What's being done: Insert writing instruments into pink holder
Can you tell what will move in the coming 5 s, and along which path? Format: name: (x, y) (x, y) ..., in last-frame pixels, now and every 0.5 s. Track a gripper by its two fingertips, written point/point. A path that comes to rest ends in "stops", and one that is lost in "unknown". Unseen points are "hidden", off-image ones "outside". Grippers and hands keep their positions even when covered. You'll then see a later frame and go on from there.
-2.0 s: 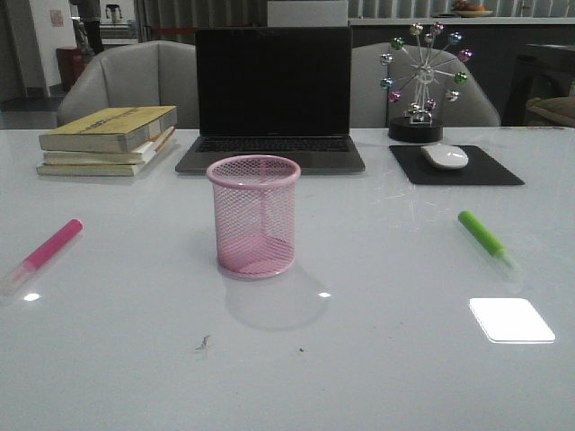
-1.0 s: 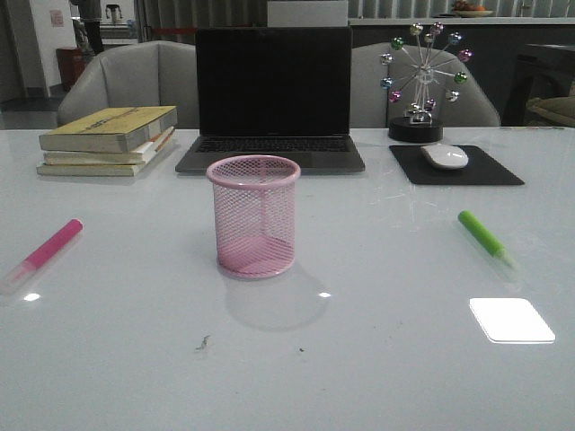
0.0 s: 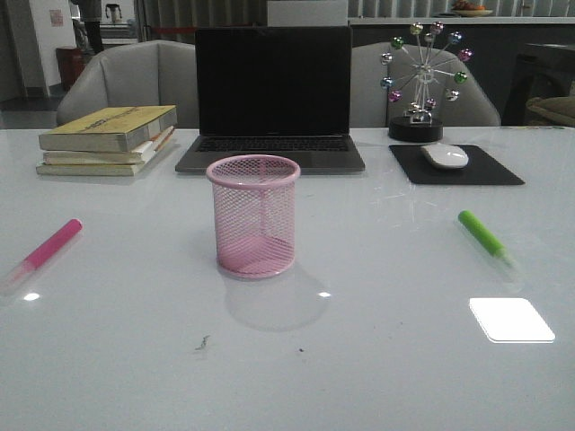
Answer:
robot's right gripper: outside outside outside outside outside outside (546, 152)/outside (485, 200)/(520, 199) (462, 225)/(495, 224) (464, 243)/(496, 241) (470, 244)/(493, 243)

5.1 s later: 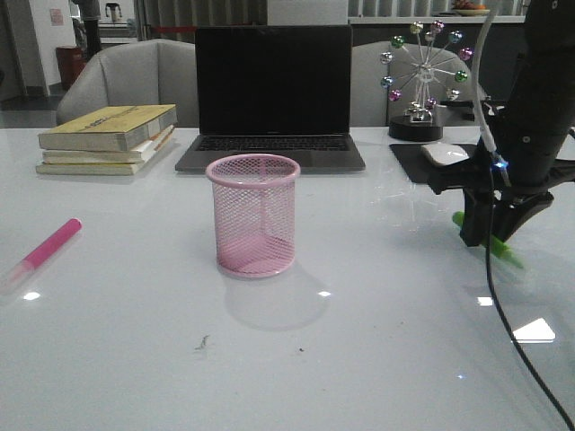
green highlighter pen: (489, 242) (385, 168) (282, 95) (258, 116) (254, 158) (249, 200) stops
robot's left gripper: outside outside outside outside outside outside outside outside outside outside/(7, 61) (17, 115)/(56, 117)
robot's right gripper: (469, 243)/(492, 242) (396, 103)/(418, 102) (255, 45)/(280, 45) (230, 96)/(254, 95) (228, 104)/(252, 103) (226, 114)/(258, 112) outside outside outside outside outside

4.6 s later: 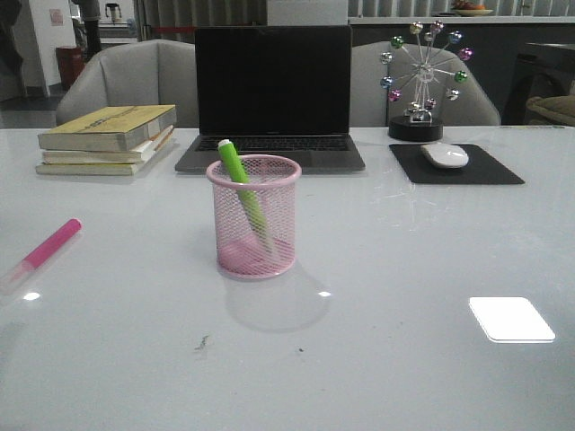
pink highlighter pen: (40, 256) (40, 256) (40, 256) (40, 256) (40, 256) (33, 257) (27, 255) (66, 225) (145, 163) (225, 101) (276, 90)
robot's left gripper: outside/(14, 64) (23, 134)/(62, 135) (41, 198)/(79, 196) (46, 196)/(83, 195) (52, 230)/(88, 227) (54, 237)/(88, 235) (56, 244)/(73, 243) (119, 154)/(134, 153) (225, 21)/(240, 18) (311, 22)/(328, 20) (285, 66)/(304, 62)

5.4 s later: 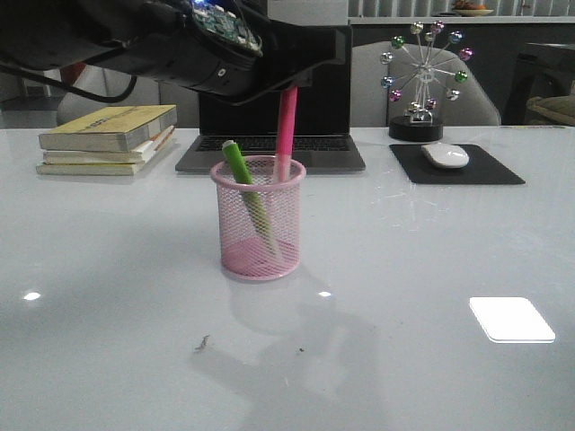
pink highlighter pen: (286, 132) (259, 200) stops
robot's left gripper: (293, 79)/(312, 76) (271, 78)/(312, 71) outside outside outside outside stops

